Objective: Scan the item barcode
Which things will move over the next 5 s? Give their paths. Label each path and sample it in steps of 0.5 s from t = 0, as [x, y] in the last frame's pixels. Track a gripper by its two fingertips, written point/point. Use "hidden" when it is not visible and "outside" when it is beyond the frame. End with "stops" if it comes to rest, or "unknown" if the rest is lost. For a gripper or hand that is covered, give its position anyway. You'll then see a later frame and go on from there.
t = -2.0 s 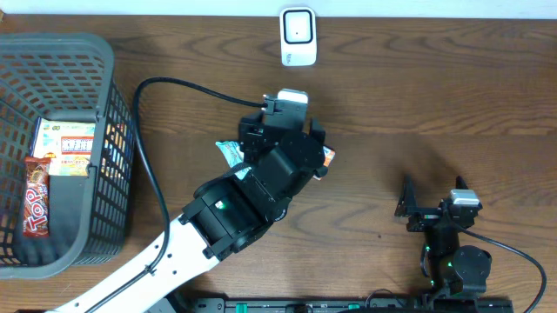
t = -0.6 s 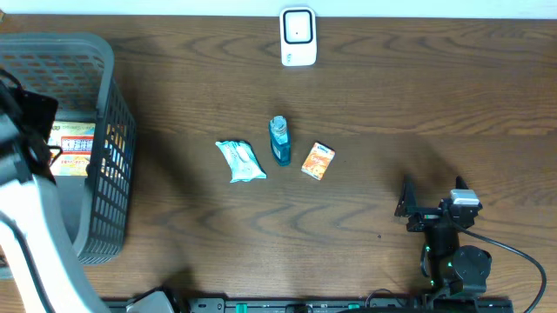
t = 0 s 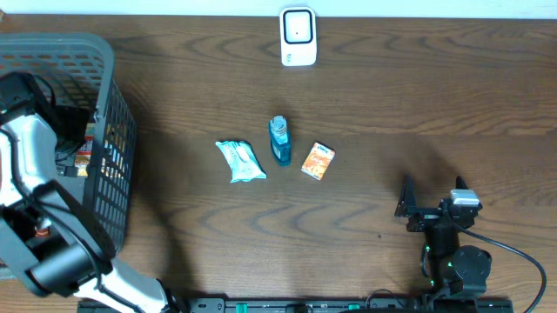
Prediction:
yellow and white snack bag: [78, 149] [76, 148] [61, 135] [79, 83] [219, 78] [290, 117] [346, 149] [346, 157] stops
red candy bar: [37, 197] [37, 202] [41, 223] [41, 223] [41, 223] [41, 223] [41, 223] [41, 223] [41, 223] [45, 223] hidden
robot's left gripper: [73, 166]/[82, 127] [89, 160]/[90, 154] [57, 137]/[57, 133] [63, 86]/[65, 83] [295, 81]/[298, 82] [348, 140]/[351, 141] [331, 151]/[352, 159] [312, 112]/[349, 126] [49, 110]/[103, 75] [31, 217]/[12, 168] [51, 227]/[25, 195]

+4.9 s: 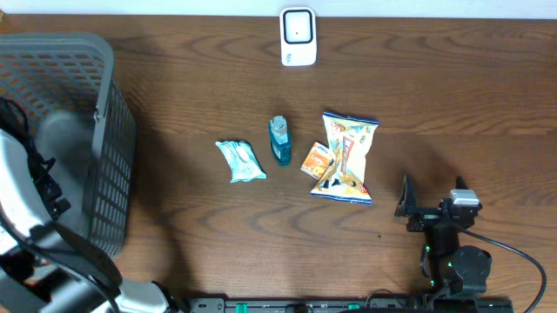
red candy bar: hidden [42, 223] hidden hidden [44, 220] [50, 218] [23, 136] [70, 96] [182, 120] [248, 147] [266, 155]
robot's left gripper: [50, 222]/[24, 187] [50, 243]/[25, 218] [59, 244]/[36, 221] [55, 248]/[32, 223] [49, 240]/[27, 213] [50, 235]/[50, 234] [44, 168]/[43, 166] [7, 89]/[7, 87] [194, 120]/[195, 119] [254, 133]/[255, 133] [240, 137]/[268, 133]

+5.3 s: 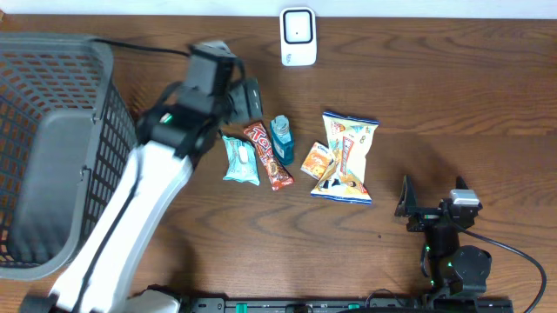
robot's left gripper: [207, 97]/[252, 91] [90, 19]/[172, 22] [43, 80]/[134, 86] [3, 141]/[103, 141] outside/[101, 247] [26, 290]/[126, 293] [16, 300]/[123, 298] outside/[98, 283] [34, 205]/[102, 199] [99, 170]/[149, 161] [119, 173]/[164, 163]

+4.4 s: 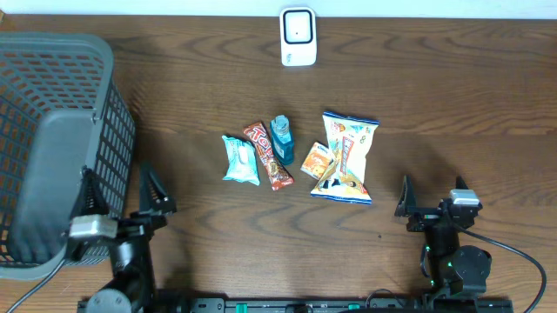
robot's left gripper: [92, 171]/[143, 162] [119, 173]/[164, 163] [132, 185]/[174, 173] stops
robot's right gripper: [407, 176]/[455, 177] [407, 176]/[455, 177] [407, 176]/[455, 177] [397, 177]/[436, 176] [359, 212]/[374, 193] [366, 198]/[386, 183] [315, 145]/[356, 141] [279, 109]/[324, 107] [259, 119]/[301, 109] [256, 141]/[295, 126] [266, 137]/[289, 128]

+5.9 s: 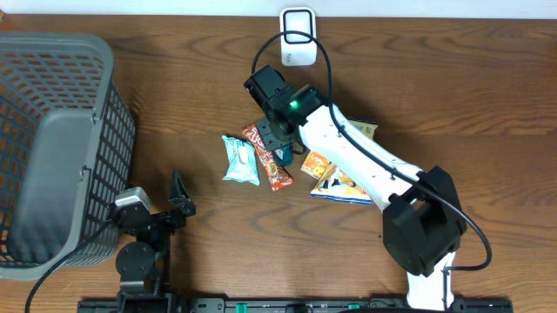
teal bottle: [281, 142] [301, 136] [288, 159] [288, 160] [305, 133] [313, 99] [318, 64] [323, 29] [317, 22] [318, 23] hidden
robot's right gripper: [273, 135]/[283, 131] [300, 122]/[310, 121] [296, 148]/[299, 146] [293, 146]/[296, 142] [304, 117]/[312, 114] [319, 86]/[330, 82] [324, 34]/[337, 31] [308, 10]/[319, 5] [296, 7]/[303, 1] [295, 10]/[302, 4] [373, 17]/[381, 9]

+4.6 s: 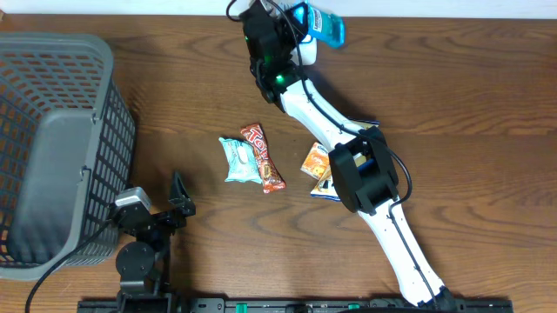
yellow and white snack bag: [346, 157] [346, 157] [346, 157] [346, 157] [346, 157] [346, 157] [346, 157] [346, 157] [344, 161] [322, 152] [277, 143]
small orange box: [318, 161] [318, 161] [318, 161] [318, 161] [318, 161] [318, 161] [318, 161] [318, 161] [301, 169] stops
robot's right gripper: [298, 14]/[304, 7] [412, 16]/[422, 9] [525, 94]/[538, 92] [553, 125]/outside [550, 30]/outside [369, 45]/[418, 48] [314, 125]/[349, 126] [327, 139]/[350, 142] [351, 163]/[358, 162] [318, 144]/[318, 144] [267, 142]/[267, 142]

